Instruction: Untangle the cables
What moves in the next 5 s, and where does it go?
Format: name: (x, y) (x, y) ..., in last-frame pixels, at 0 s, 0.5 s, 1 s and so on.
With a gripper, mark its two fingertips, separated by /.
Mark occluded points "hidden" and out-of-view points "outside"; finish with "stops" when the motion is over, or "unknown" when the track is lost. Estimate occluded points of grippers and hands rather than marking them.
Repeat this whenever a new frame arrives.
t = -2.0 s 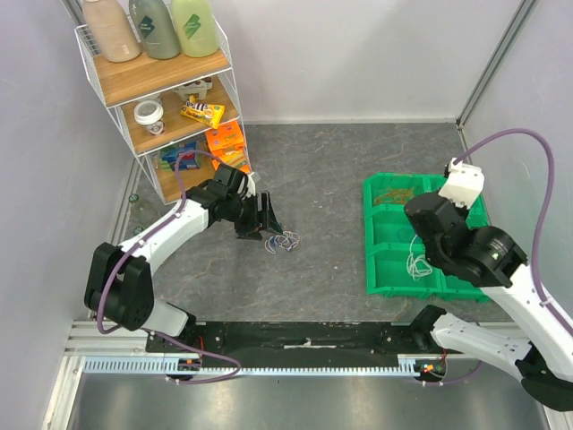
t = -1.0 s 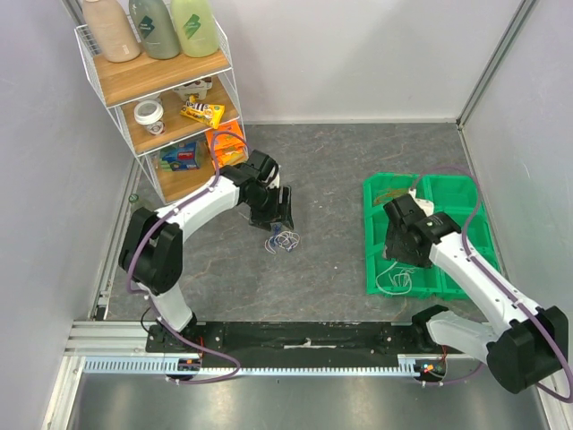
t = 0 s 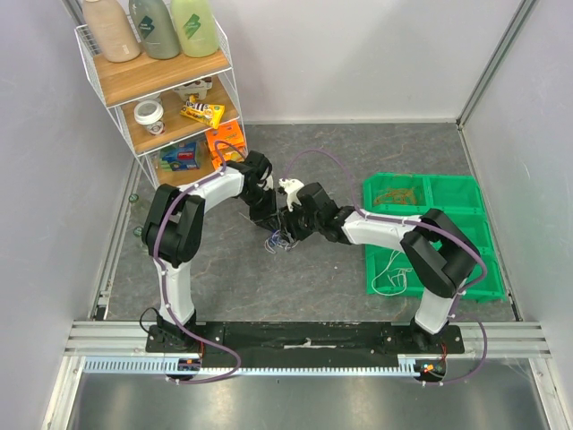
white cable: (282, 241) (280, 240) (286, 222) (295, 213) (295, 195) (288, 213) (259, 240) (244, 242) (244, 242) (244, 241) (248, 237)
blue cable: (279, 239) (280, 238) (279, 229) (251, 211) (239, 203) (235, 209) (235, 215) stops
robot's left gripper: (277, 231)/(279, 231) (281, 228)/(281, 228) (271, 222)/(271, 222) (233, 206)/(233, 206) (223, 194)/(223, 194) (217, 200)/(217, 200) (225, 206)/(225, 206) (226, 207)/(226, 207) (227, 207)/(227, 207) (227, 207)/(227, 207) (218, 206)/(218, 206)
robot's right gripper: (280, 236)/(289, 230) (284, 238)/(291, 233) (299, 218)/(299, 218) (348, 232)/(348, 232) (368, 188)/(368, 188) (342, 215)/(346, 214) (288, 238)/(303, 225) (258, 237)/(267, 226) (251, 234)/(258, 225) (244, 224)/(249, 217) (256, 218)/(256, 218)

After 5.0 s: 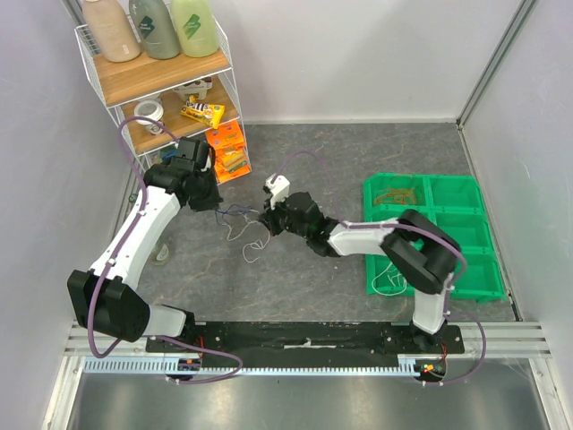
white cable: (248, 236) (269, 198) (379, 126) (438, 130) (436, 198) (430, 231) (416, 244) (409, 264) stops
blue cable: (234, 213) (222, 226) (221, 241) (229, 238) (238, 232) (243, 226) (248, 220) (268, 216) (290, 217) (312, 220) (315, 221)
robot's left gripper: (217, 206)/(217, 206) (206, 225)/(206, 225) (212, 234)/(212, 234) (219, 233)/(219, 233) (228, 225)/(228, 225) (235, 220)/(235, 220) (240, 213)/(240, 213) (257, 209)/(257, 209) (292, 209)/(292, 209) (312, 214)/(312, 214) (307, 212)/(317, 212)
robot's right gripper: (258, 216)/(258, 216) (328, 163)/(328, 163) (433, 97)/(433, 97) (480, 105)/(480, 105) (485, 171)/(485, 171) (449, 211)/(449, 211) (433, 243)/(433, 243) (409, 269)/(409, 269) (385, 230)/(419, 232) (310, 232)/(329, 217) (313, 223)/(313, 223)

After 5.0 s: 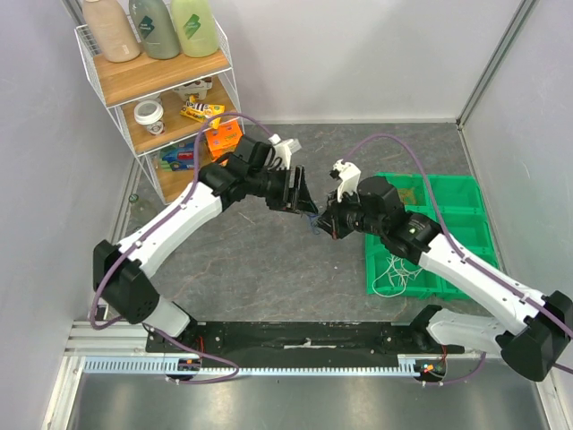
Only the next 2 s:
blue cable: (315, 221) (386, 224) (457, 227) (449, 235) (449, 235)
robot's left gripper: (302, 211)/(317, 211) (268, 196)/(291, 197) (265, 199)/(288, 202) (265, 196)/(288, 200) (268, 184)/(291, 187)
robot's right gripper: (315, 222)/(315, 222) (397, 210)/(397, 210) (457, 225)/(457, 225) (435, 200)/(460, 208) (360, 170)/(391, 166)

